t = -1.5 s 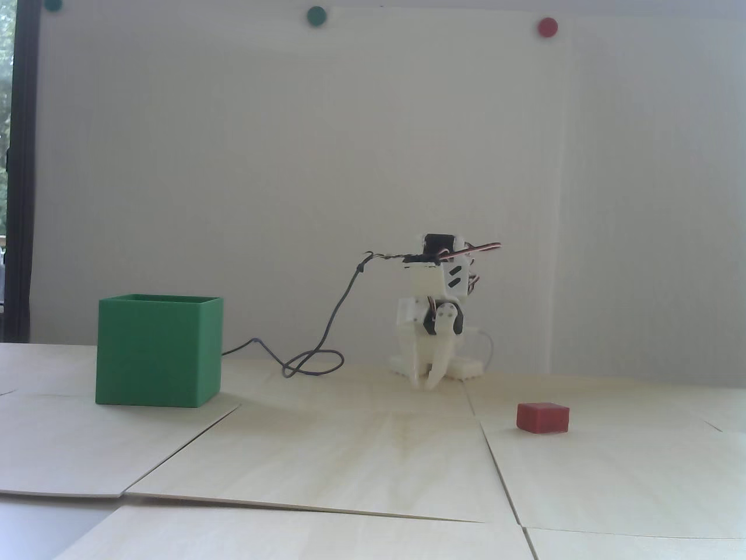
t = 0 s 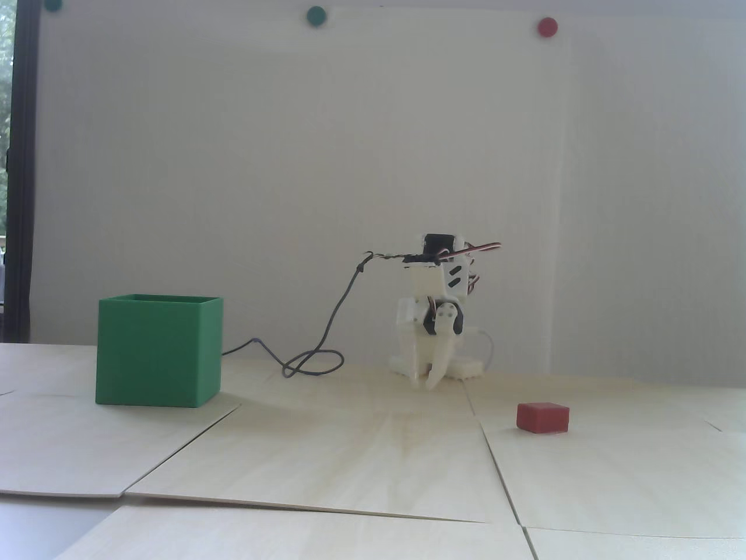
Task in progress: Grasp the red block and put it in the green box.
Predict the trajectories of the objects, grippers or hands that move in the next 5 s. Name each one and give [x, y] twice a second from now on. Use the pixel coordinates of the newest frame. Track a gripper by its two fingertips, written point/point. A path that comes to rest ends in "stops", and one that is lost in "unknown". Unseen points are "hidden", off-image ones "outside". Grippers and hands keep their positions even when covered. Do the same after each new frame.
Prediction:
gripper: [423, 389]/[423, 389] [423, 389]/[423, 389] [430, 388]/[431, 388] [442, 317]/[442, 317] [410, 327]/[427, 326] [428, 349]/[447, 348] [498, 358]/[519, 357] [508, 361]/[528, 361] [512, 370]/[533, 370] [522, 369]/[543, 369] [518, 396]/[538, 396]

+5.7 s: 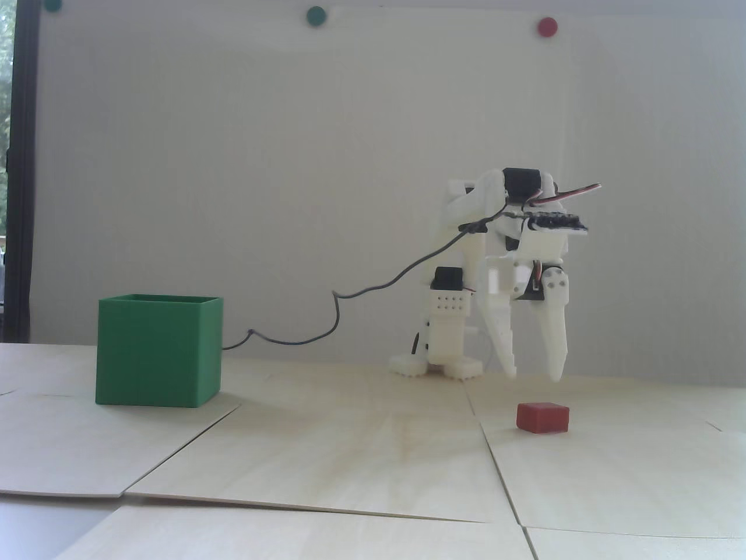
red block: [543, 418] [543, 418] [543, 418] [543, 418] [543, 418] [543, 418] [543, 418] [538, 416] [529, 412] [464, 352] [361, 254]
gripper: [526, 378]/[546, 378] [527, 381]/[547, 382] [545, 387]/[565, 388] [553, 388]/[571, 388] [522, 391]/[541, 391] [522, 391]/[549, 392] [521, 396]/[552, 397] [521, 430]/[552, 430] [521, 429]/[541, 430] [454, 280]/[476, 282] [300, 153]/[315, 153]

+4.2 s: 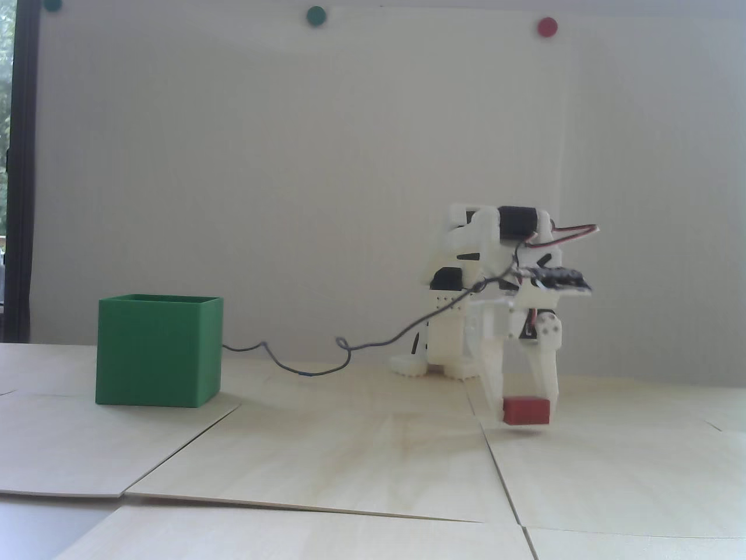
red block: [526, 411] [423, 312] [320, 214] [247, 202] [196, 241] [163, 248] [154, 247] hidden hidden hidden hidden
gripper: [513, 414]/[533, 415] [376, 178]/[397, 179] [277, 158]/[289, 158] [242, 218]/[252, 219] [187, 248]/[195, 248] [150, 238]/[158, 238] [147, 246]/[156, 246] [148, 246]/[158, 246] [300, 156]/[316, 148] [401, 260]/[407, 259] [424, 366]/[424, 366]

